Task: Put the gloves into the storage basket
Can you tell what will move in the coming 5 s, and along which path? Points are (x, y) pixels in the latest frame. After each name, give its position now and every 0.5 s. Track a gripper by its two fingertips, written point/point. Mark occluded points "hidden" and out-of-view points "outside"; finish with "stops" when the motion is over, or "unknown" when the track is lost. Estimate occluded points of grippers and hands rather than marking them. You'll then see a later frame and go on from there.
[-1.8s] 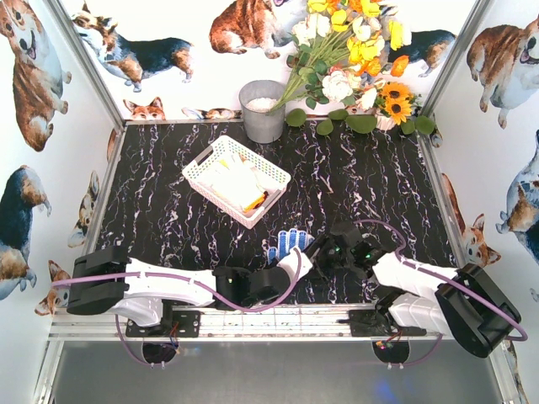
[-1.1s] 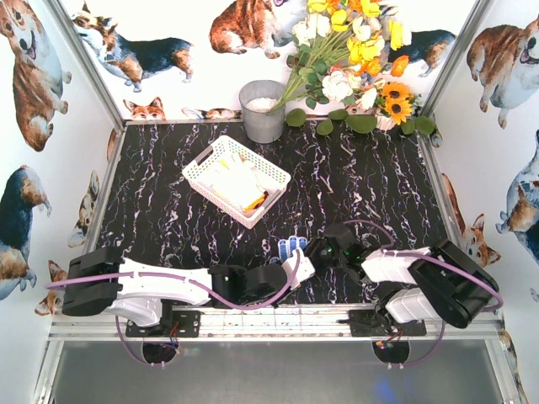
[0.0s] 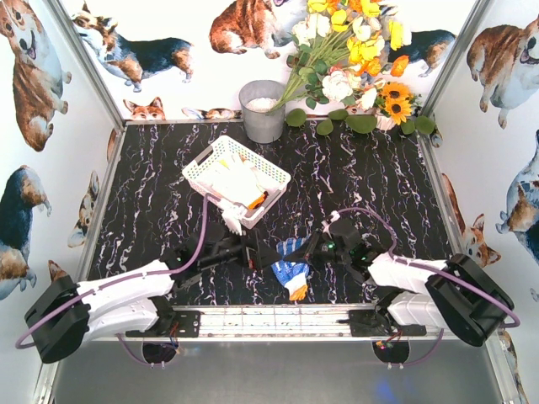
blue and white glove with yellow cuff: (291, 267) (288, 255) (284, 247) (279, 248) (277, 247) (268, 226) (250, 199) (241, 188) (237, 183) stops
robot's left gripper: (265, 250)/(282, 256) (266, 250)/(278, 248) (275, 242)/(280, 237) (280, 230)/(279, 224) (276, 223)/(276, 220) (268, 206)/(268, 206) (251, 178)/(251, 178) (239, 169)/(239, 169) (234, 162)/(234, 162) (232, 160)/(232, 160) (234, 164)/(234, 164)
robot's right gripper: (285, 259)/(285, 260) (281, 249)/(281, 250) (274, 240)/(274, 240) (268, 245)/(268, 245) (267, 247)/(267, 247) (261, 228)/(261, 228) (244, 196)/(244, 196) (233, 185)/(233, 185) (228, 177)/(228, 177) (226, 174)/(226, 174) (231, 177)/(236, 178)

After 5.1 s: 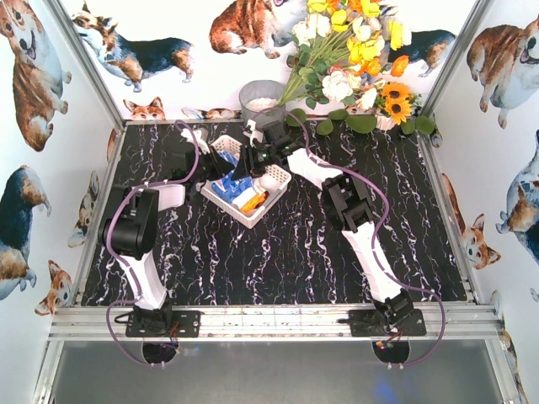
robot's right gripper: (233, 177)/(237, 178) (240, 180)/(241, 180) (241, 176)/(242, 175) (241, 174)/(247, 172) (244, 167)/(253, 163) (253, 185)/(263, 181) (255, 190)/(262, 188) (254, 194)/(261, 192) (257, 195)/(257, 195) (260, 187)/(261, 187) (264, 187)/(264, 187)

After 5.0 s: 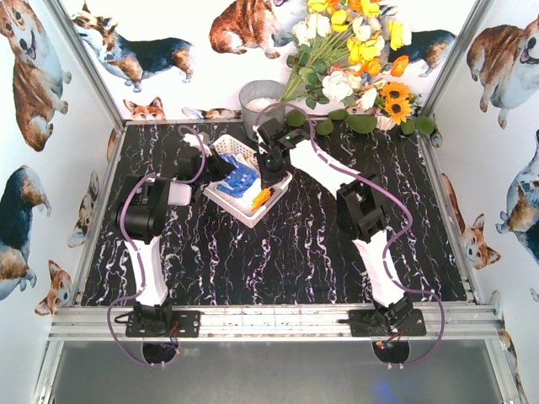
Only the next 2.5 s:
robot's left gripper: (234, 166)/(234, 166) (221, 163)/(233, 161) (201, 140)/(224, 141) (177, 144)/(205, 143) (145, 214)/(170, 203) (153, 202)/(180, 198)
robot's right gripper: (263, 187)/(264, 187) (263, 189)/(264, 189) (259, 190)/(266, 189) (273, 175)/(297, 169) (360, 208)/(388, 215) (356, 209)/(384, 211)

